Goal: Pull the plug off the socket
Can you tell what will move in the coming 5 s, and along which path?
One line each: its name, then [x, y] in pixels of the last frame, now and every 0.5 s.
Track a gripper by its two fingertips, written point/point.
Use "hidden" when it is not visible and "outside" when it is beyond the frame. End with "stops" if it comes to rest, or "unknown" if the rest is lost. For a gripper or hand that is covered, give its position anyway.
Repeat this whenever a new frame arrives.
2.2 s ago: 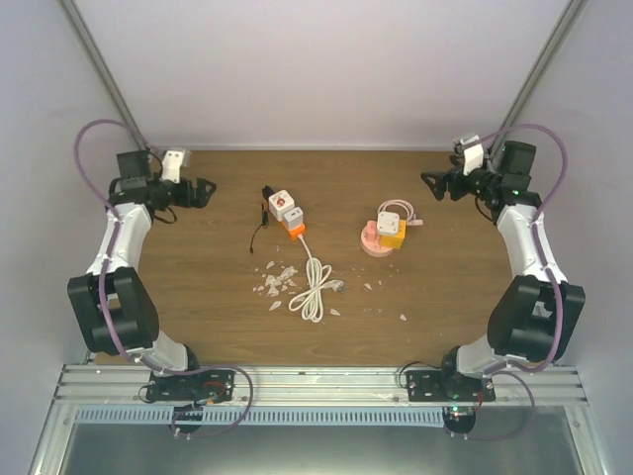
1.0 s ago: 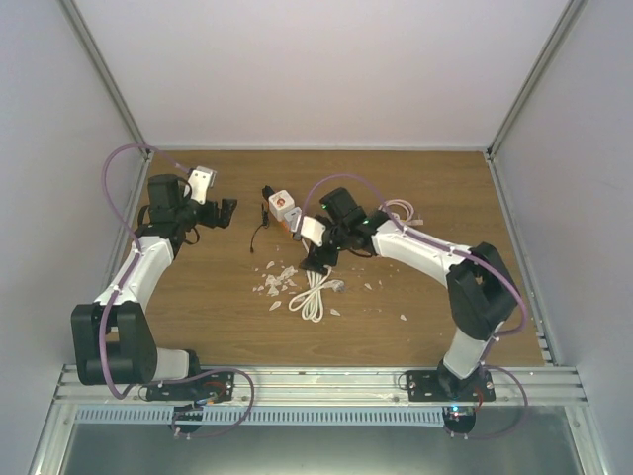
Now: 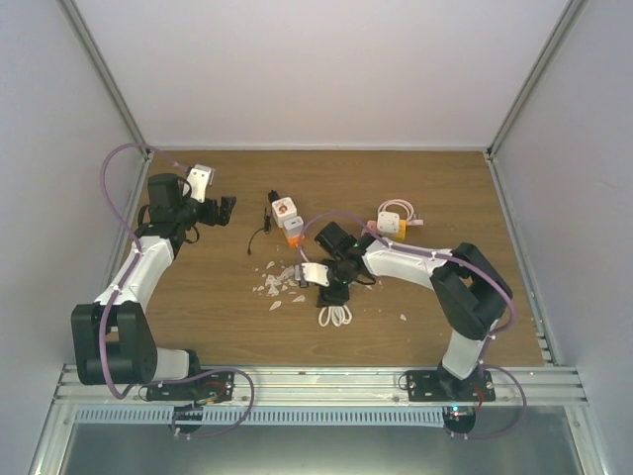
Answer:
orange power strip with white cord: [287, 225] [299, 234] [301, 236] [301, 236] [301, 236] [301, 236] [301, 237] [310, 254] [325, 271] [336, 281] [336, 281]
black power adapter with cable: [274, 198] [279, 216] [280, 219] [280, 219] [280, 219] [280, 219] [281, 219] [290, 233] [304, 253] [314, 268] [314, 268]
white cube adapter with red print: [284, 211] [296, 223] [298, 225] [299, 225] [299, 225] [299, 225] [299, 225] [308, 241] [323, 259] [335, 270] [335, 270]
slim white plug adapter: [293, 227] [312, 232] [316, 233] [316, 233] [316, 233] [316, 233] [315, 235] [324, 252] [341, 267] [356, 275] [356, 275]
robot's left gripper: [203, 190]/[235, 199] [211, 190]/[241, 201] [215, 192]/[244, 203] [219, 197]/[247, 209] [226, 192]/[251, 205] [225, 190]/[251, 204] [221, 184]/[248, 197] [233, 187]/[254, 209] [262, 219]/[269, 247] [281, 237]/[283, 266] [290, 250]/[291, 277]
robot's right gripper: [320, 306]/[319, 286] [360, 302]/[361, 281] [349, 273]/[353, 251] [335, 264]/[340, 247] [335, 266]/[338, 256] [332, 254]/[336, 244] [331, 260]/[333, 254] [339, 273]/[339, 271] [366, 294]/[366, 293] [370, 288]/[371, 264] [338, 279]/[341, 253]

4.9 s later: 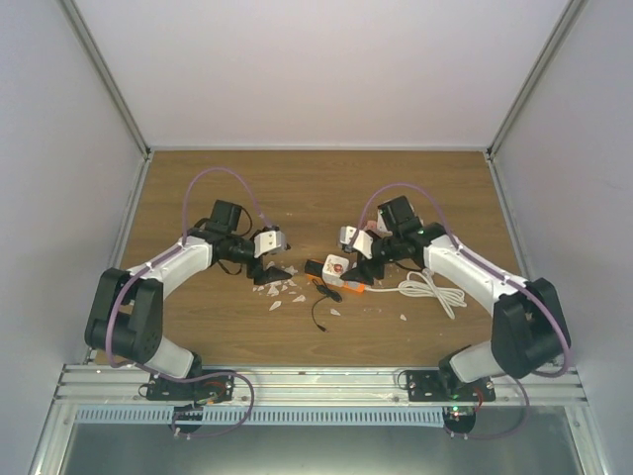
orange power strip with white cord: [336, 281] [336, 281] [335, 281] [332, 286] [329, 289] [325, 289] [321, 289] stops
black power adapter with cable: [314, 268] [314, 268] [314, 268] [310, 278] [307, 285] [303, 286] [297, 286] [283, 281] [258, 262] [231, 224] [210, 200]
white cube adapter with red print: [335, 270] [335, 270] [334, 271] [330, 277] [328, 281] [325, 282] [321, 283] stops
robot's left gripper: [289, 248]/[291, 276] [293, 255]/[294, 281] [295, 256]/[296, 282] [296, 271]/[296, 293] [303, 278]/[303, 294] [300, 280]/[300, 289] [293, 280]/[293, 289] [280, 277]/[280, 286] [254, 262]/[256, 271] [224, 220]/[228, 228] [206, 189]/[211, 197]
robot's right gripper: [342, 278]/[344, 251] [326, 278]/[330, 254] [330, 280]/[335, 259] [327, 286]/[329, 266] [325, 292]/[325, 272] [324, 293]/[324, 272] [320, 294]/[320, 273] stops

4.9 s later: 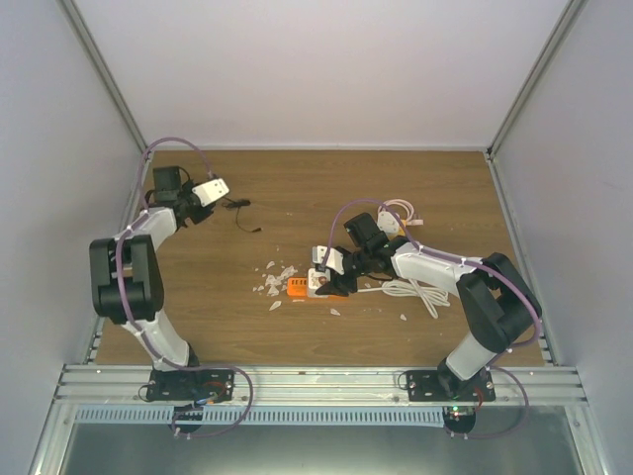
black power adapter with cable: [212, 200] [201, 197] [192, 193] [189, 192] hidden hidden hidden [189, 192] stops
robot's left gripper: [209, 192]/[214, 200] [193, 185]/[197, 192] [185, 182]/[192, 195] [186, 185]/[199, 208] [193, 183]/[211, 211] [219, 187]/[235, 216] [258, 215]/[268, 247] [290, 244]/[291, 277] [303, 258]/[302, 290] [309, 263]/[309, 289] [310, 264]/[310, 284]
robot's right gripper: [319, 293]/[318, 272] [319, 293]/[318, 272] [318, 293]/[318, 272] [318, 292]/[317, 272] [313, 289]/[313, 269] [307, 284]/[308, 264] [313, 286]/[315, 255] [329, 294]/[331, 266] [328, 288]/[329, 269] stops

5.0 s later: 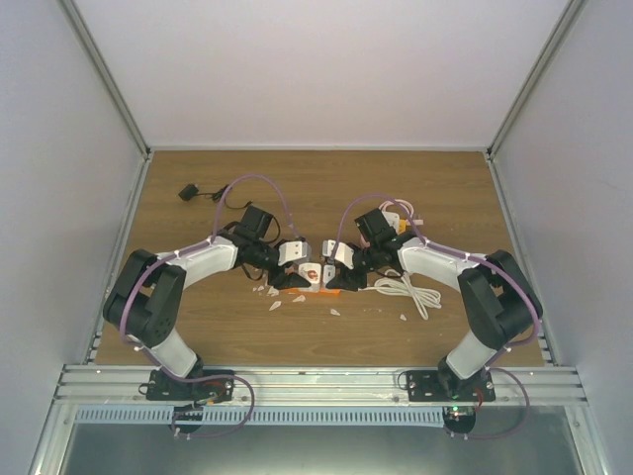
white cube adapter with red print: [310, 276] [308, 275] [306, 269] [286, 254] [238, 218] [205, 201] hidden hidden hidden [182, 218] hidden
robot's left gripper: [310, 264]/[309, 285] [308, 264]/[308, 285] [308, 259]/[308, 279] [284, 241]/[287, 260] [232, 202]/[240, 222] [193, 198]/[198, 218] [183, 208]/[182, 228] [184, 208]/[182, 229] [188, 199]/[186, 228] [205, 186]/[212, 219] [283, 233]/[286, 261]

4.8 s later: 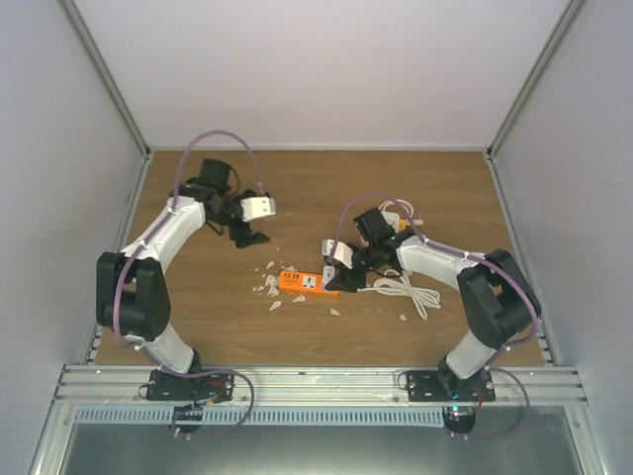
slim white plug adapter: [329, 276] [329, 276] [329, 276] [329, 276] [329, 276] [329, 275] [332, 266] [329, 248] [324, 238] stops
robot's left gripper: [263, 210]/[268, 240] [296, 248]/[300, 272] [307, 261]/[310, 281] [310, 270]/[312, 287] [311, 273]/[313, 287] [311, 273]/[313, 287] [304, 264]/[307, 284] [308, 236]/[307, 265] [313, 230]/[309, 258] [317, 229]/[315, 257] [322, 233]/[320, 253]
robot's right gripper: [327, 288]/[328, 269] [326, 288]/[327, 269] [326, 287]/[327, 270] [326, 287]/[327, 270] [326, 286]/[326, 269] [325, 285]/[326, 267] [328, 277]/[330, 259] [329, 257]/[330, 238] [325, 249]/[322, 228] stops

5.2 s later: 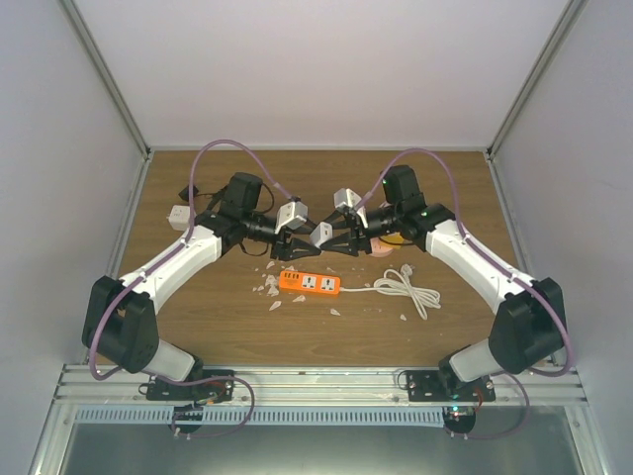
orange power strip with white cord: [310, 282] [310, 282] [310, 282] [310, 282] [310, 282] [310, 282] [310, 282] [310, 282] [310, 282] [314, 285] [334, 299]
slim white plug adapter: [321, 236] [293, 234] [260, 237] [224, 247] [200, 245] [185, 240] [185, 240] [185, 240] hidden [185, 240] [185, 240]
robot's left gripper: [321, 233]/[320, 252] [301, 228]/[302, 245] [252, 234]/[259, 247] [215, 245]/[225, 256] [190, 245]/[202, 255] [174, 239]/[189, 251] [185, 229]/[203, 249] [249, 228]/[256, 256] [288, 254]/[288, 279] [297, 271]/[294, 289] [325, 292]/[319, 308]
robot's right gripper: [321, 246]/[320, 227] [325, 249]/[325, 219] [325, 273]/[327, 244] [321, 290]/[323, 262] [320, 296]/[321, 268] [320, 294]/[321, 267] [326, 293]/[326, 265] [360, 290]/[363, 265] [395, 292]/[400, 272] [407, 291]/[411, 275] [432, 302]/[436, 290]

